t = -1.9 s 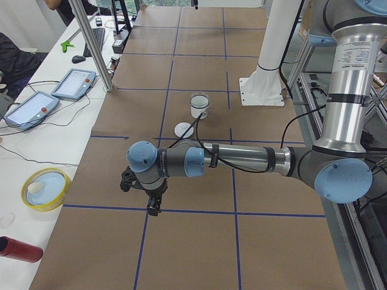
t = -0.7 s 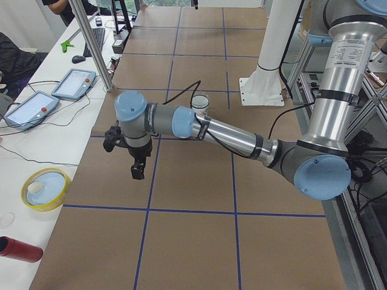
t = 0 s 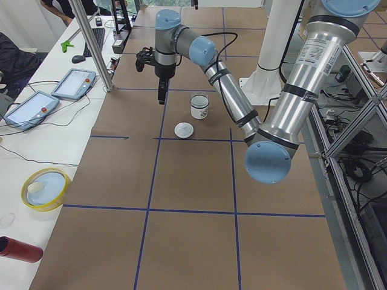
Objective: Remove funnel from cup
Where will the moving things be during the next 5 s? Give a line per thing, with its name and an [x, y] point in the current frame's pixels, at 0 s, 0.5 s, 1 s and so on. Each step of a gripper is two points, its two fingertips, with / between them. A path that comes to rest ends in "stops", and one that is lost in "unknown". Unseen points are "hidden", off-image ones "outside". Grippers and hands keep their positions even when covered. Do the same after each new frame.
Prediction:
clear glass funnel: [200, 101] [200, 101] [200, 101] [200, 101] [200, 101] [197, 98] [189, 90] [181, 82] [170, 81] [152, 91] [145, 101]
robot's left gripper: [162, 105]/[165, 90] [185, 90]/[186, 79] [193, 94]/[194, 84] [200, 97]/[200, 87] [200, 98]/[201, 90] [200, 96]/[200, 94] [200, 88]/[200, 88] [189, 74]/[189, 74] [164, 69]/[164, 69] [141, 79]/[141, 78] [143, 96]/[142, 96]

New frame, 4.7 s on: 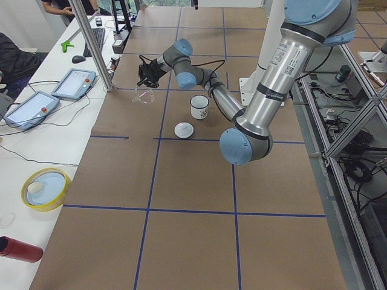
clear glass funnel: [145, 95] [146, 104] [148, 113] [148, 117] stops
robot's left gripper: [139, 86]/[139, 85] [144, 101]/[144, 101] [146, 106]/[146, 106] [146, 110]/[145, 109] [148, 114]/[143, 106] [156, 112]/[149, 99] [168, 113]/[162, 99] [177, 123]/[175, 109] [181, 131]/[181, 118] [186, 132]/[186, 120] [185, 132]/[185, 121]

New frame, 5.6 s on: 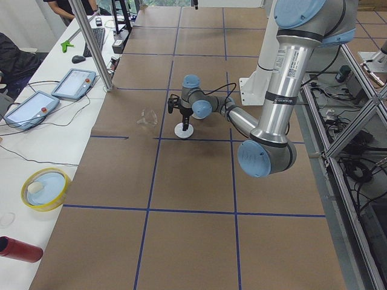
white round lid: [184, 130] [184, 130] [183, 130] [183, 130] [180, 126] [181, 115] [186, 108] [192, 103] [199, 98] stops
robot's left gripper: [185, 131]/[185, 122] [185, 132]/[185, 124] [184, 131]/[184, 125] [184, 130]/[184, 125] [181, 127]/[181, 123] [179, 116]/[179, 112] [190, 98]/[189, 94] [202, 92]/[200, 88] [201, 95]/[200, 92] [200, 97]/[198, 93] [200, 98]/[199, 94]

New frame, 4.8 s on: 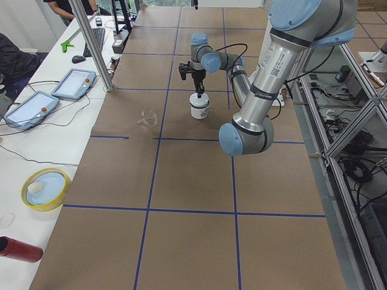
robot's left gripper: [200, 98]/[198, 94] [200, 98]/[199, 94] [200, 98]/[199, 94] [200, 98]/[199, 94] [200, 99]/[197, 89] [188, 95]/[187, 84] [165, 103]/[168, 91] [139, 143]/[145, 128] [138, 194]/[147, 175] [153, 219]/[160, 197] [154, 220]/[161, 198]

